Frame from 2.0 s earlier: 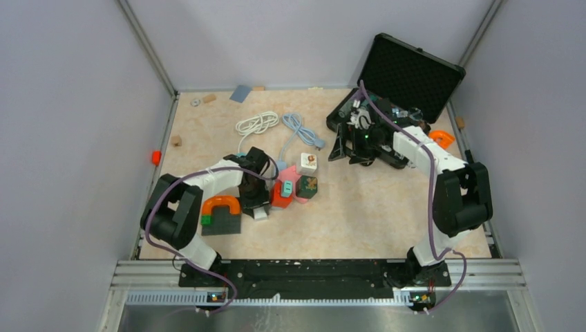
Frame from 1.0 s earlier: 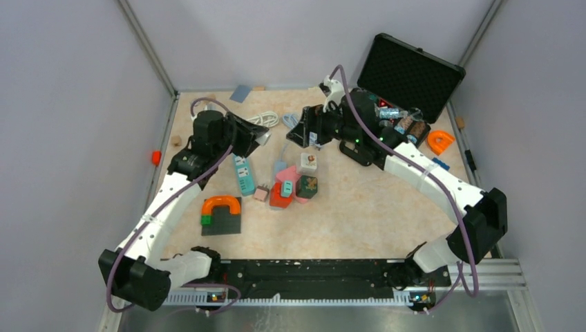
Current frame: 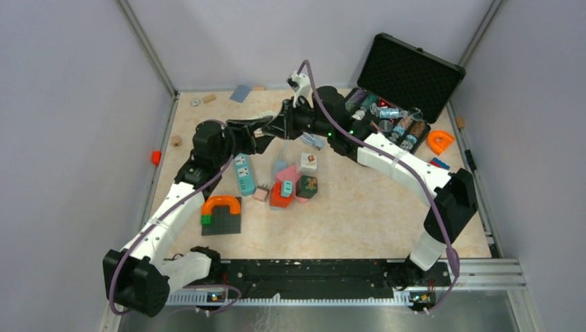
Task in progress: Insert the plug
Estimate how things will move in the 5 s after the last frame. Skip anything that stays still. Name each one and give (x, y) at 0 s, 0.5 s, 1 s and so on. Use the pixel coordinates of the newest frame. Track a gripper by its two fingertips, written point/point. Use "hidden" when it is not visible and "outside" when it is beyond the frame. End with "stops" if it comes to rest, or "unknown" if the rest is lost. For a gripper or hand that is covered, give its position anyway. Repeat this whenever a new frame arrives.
white plug adapter: (272, 130) (279, 134) (290, 137) (296, 141) (290, 146) (286, 146) (273, 157) (264, 168) stops
pink plug adapter: (261, 194) (261, 194) (261, 194) (261, 198) (259, 214) (262, 219) stops
teal power strip: (244, 174) (244, 174) (244, 174) (247, 176) (255, 185) (264, 191) stops
coiled white cord: (257, 124) (257, 124) (257, 124) (258, 124) (260, 128) (261, 133) stops
robot's left gripper: (275, 131)/(272, 118) (262, 160)/(267, 135) (233, 182)/(256, 172) (247, 190)/(259, 186) (258, 203)/(270, 197) (257, 198)/(277, 185) (238, 181)/(255, 162) (227, 187)/(243, 167) (229, 196)/(245, 175) stops
robot's right gripper: (266, 128)/(269, 126) (279, 131)/(284, 129) (299, 136)/(304, 136) (293, 138)/(298, 139) (288, 148)/(292, 148) (283, 142)/(288, 143) (277, 152)/(282, 152) (259, 168)/(263, 167) (262, 174)/(266, 173) (262, 172)/(266, 171) (267, 169)/(272, 167)

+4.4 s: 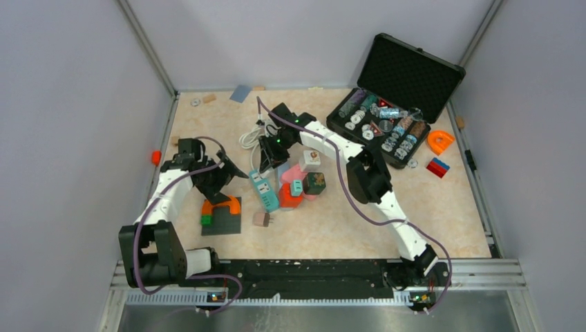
white plug adapter: (265, 173) (266, 172) (268, 171) (269, 171) (273, 171) stops
teal power strip: (264, 190) (265, 189) (267, 188) (268, 187) (274, 187) (281, 187) stops
light blue power strip: (285, 184) (285, 184) (285, 184) (286, 184) (291, 184) (299, 183) stops
red cube socket with teal adapter: (291, 194) (291, 194) (291, 194) (292, 194) (299, 193) (310, 191) stops
pink triangular socket: (299, 181) (299, 181) (299, 181) (299, 181) (304, 179) (311, 177) stops
dark green cube socket: (314, 183) (314, 183) (314, 183) (315, 183) (320, 180) (328, 175) (330, 175) stops
white cube socket: (310, 160) (310, 160) (310, 160) (311, 160) (313, 158) (317, 156) hidden (321, 154) stops
robot's left gripper: (231, 197)/(247, 177) (232, 198)/(247, 177) (232, 203)/(247, 182) (249, 193)/(258, 182) (268, 189)/(272, 185) (268, 193)/(278, 183) (245, 196)/(261, 183) (241, 202)/(260, 190) (250, 210)/(270, 201) (254, 218)/(272, 213) (257, 222)/(269, 220)
robot's right gripper: (262, 172)/(266, 172) (267, 169)/(272, 167) (267, 169)/(272, 167) (267, 170)/(272, 168) (269, 170)/(274, 168) (275, 172)/(280, 169) (276, 173)/(281, 170) (274, 175)/(282, 169) (273, 180)/(292, 166) (298, 154)/(320, 146) (301, 159)/(322, 153)

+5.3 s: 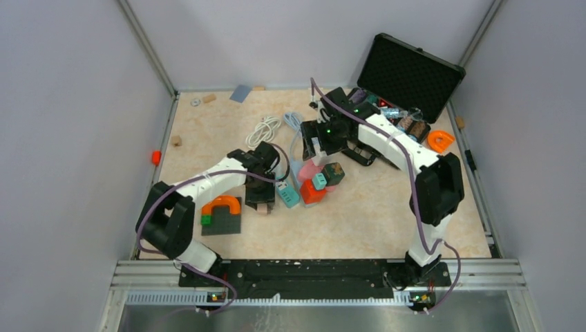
pink plug adapter: (263, 208) (269, 179) (276, 150) (282, 124) (281, 124) (302, 134) hidden hidden hidden (280, 119) (279, 120)
robot's left gripper: (259, 208)/(271, 207) (267, 154)/(280, 154) (274, 136)/(280, 126) (283, 129)/(284, 117) (284, 130)/(284, 110) (263, 131)/(274, 115) (277, 151)/(286, 153) (290, 168)/(293, 170) (292, 162)/(294, 163) (279, 128)/(281, 126) (275, 118)/(275, 114)
robot's right gripper: (305, 158)/(327, 153) (312, 146)/(329, 147) (288, 140)/(302, 136) (280, 130)/(292, 127) (279, 127)/(283, 125) (300, 145)/(304, 143) (298, 172)/(299, 170) (294, 177)/(294, 175) (289, 169)/(296, 163) (296, 128)/(303, 128) (284, 113)/(286, 117)

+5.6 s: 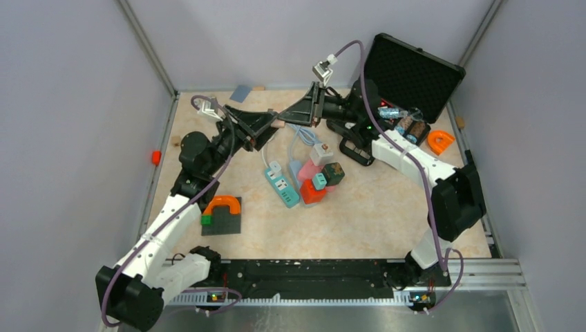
pink plug adapter: (277, 121) (285, 146) (290, 167) (291, 183) (290, 177) (291, 178) (290, 178) (287, 178) stops
robot's left gripper: (276, 124)/(276, 112) (256, 153)/(268, 139) (228, 183)/(250, 169) (224, 186)/(248, 175) (232, 190)/(256, 178) (236, 192)/(259, 180) (239, 191)/(261, 179) (242, 193)/(264, 180) (243, 193)/(264, 180) (241, 195)/(262, 182) (239, 197)/(261, 185)
robot's right gripper: (278, 117)/(278, 118) (286, 141)/(288, 141) (297, 165)/(301, 165) (290, 183)/(293, 182) (286, 175)/(290, 174) (289, 177)/(292, 176) (288, 178)/(291, 176) (285, 177)/(288, 175) stops

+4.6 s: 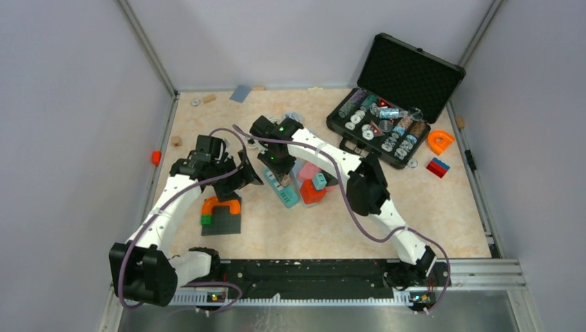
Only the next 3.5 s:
robot's left gripper: (240, 196)/(262, 183) (238, 197)/(260, 185) (238, 197)/(260, 185) (238, 196)/(261, 184) (237, 180)/(259, 168) (216, 149)/(236, 138) (202, 172)/(226, 166) (203, 168)/(227, 164)
robot's right gripper: (282, 181)/(285, 178) (283, 181)/(287, 178) (282, 180)/(286, 177) (282, 181)/(286, 178) (277, 186)/(296, 170) (325, 138)/(351, 132) (396, 166)/(423, 171) (397, 166)/(423, 171)

